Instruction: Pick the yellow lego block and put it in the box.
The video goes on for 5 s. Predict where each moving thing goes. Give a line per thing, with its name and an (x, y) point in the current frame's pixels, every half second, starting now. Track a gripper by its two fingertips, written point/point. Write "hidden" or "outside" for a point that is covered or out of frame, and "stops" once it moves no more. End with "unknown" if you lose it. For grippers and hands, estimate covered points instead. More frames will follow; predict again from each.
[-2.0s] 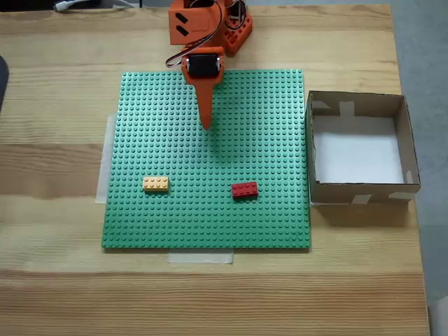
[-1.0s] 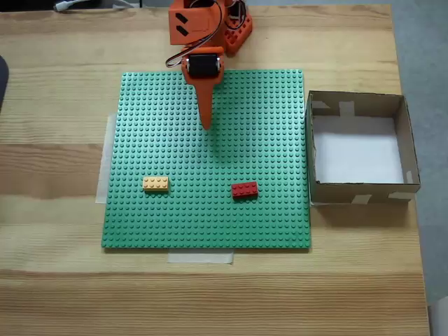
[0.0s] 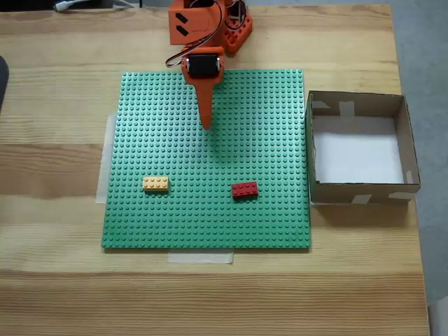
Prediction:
orange robot gripper: (206, 129)/(207, 125) (206, 129)/(207, 125) (206, 129)/(207, 125) (206, 129)/(207, 125) (206, 129)/(207, 125) (206, 129)/(207, 125) (197, 121)/(197, 118) (182, 117)/(183, 114) (174, 140)/(175, 134) (168, 169)/(169, 160) (160, 187)/(162, 171)

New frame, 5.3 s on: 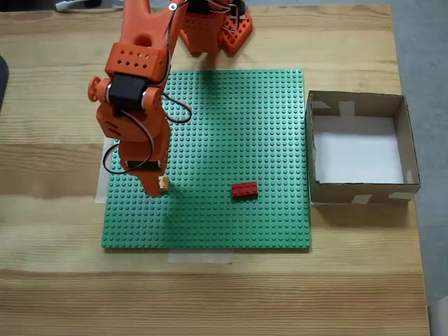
yellow lego block: (155, 184) (155, 184) (156, 183) (157, 182) (158, 180) (158, 178) (157, 174) (161, 154) (183, 126) (243, 85) (294, 65)
orange robot gripper: (155, 196)/(158, 176) (148, 194)/(151, 175) (149, 193)/(151, 175) (152, 191)/(153, 176) (154, 189)/(155, 176) (154, 187)/(155, 175) (153, 184)/(154, 171) (158, 162)/(159, 151) (183, 133)/(182, 124) (247, 89)/(243, 82) (299, 66)/(293, 61)

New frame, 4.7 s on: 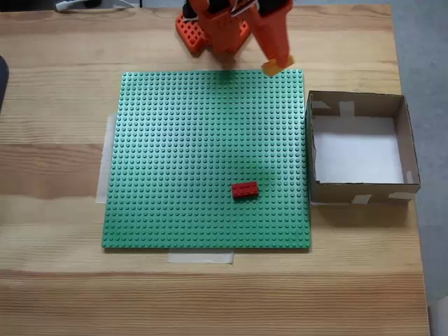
yellow lego block: (278, 65) (305, 64) (327, 80) (351, 97) (355, 117) (354, 141) (364, 154) (365, 159) stops
orange robot gripper: (283, 67)/(278, 62) (310, 64)/(303, 61) (333, 81)/(325, 77) (360, 99)/(347, 93) (363, 121)/(351, 114) (362, 145)/(350, 137) (373, 155)/(358, 147) (375, 147)/(355, 137) (381, 109)/(362, 106) (276, 121)/(270, 117) (200, 125)/(202, 121)

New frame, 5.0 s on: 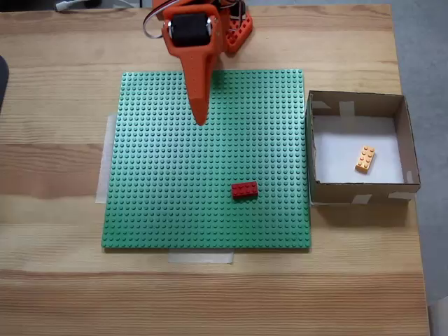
orange robot gripper: (200, 125)/(202, 121) (191, 108)/(193, 105) (196, 116)/(197, 113) (200, 127)/(202, 123) (202, 130)/(203, 127) (203, 128)/(204, 125) stops

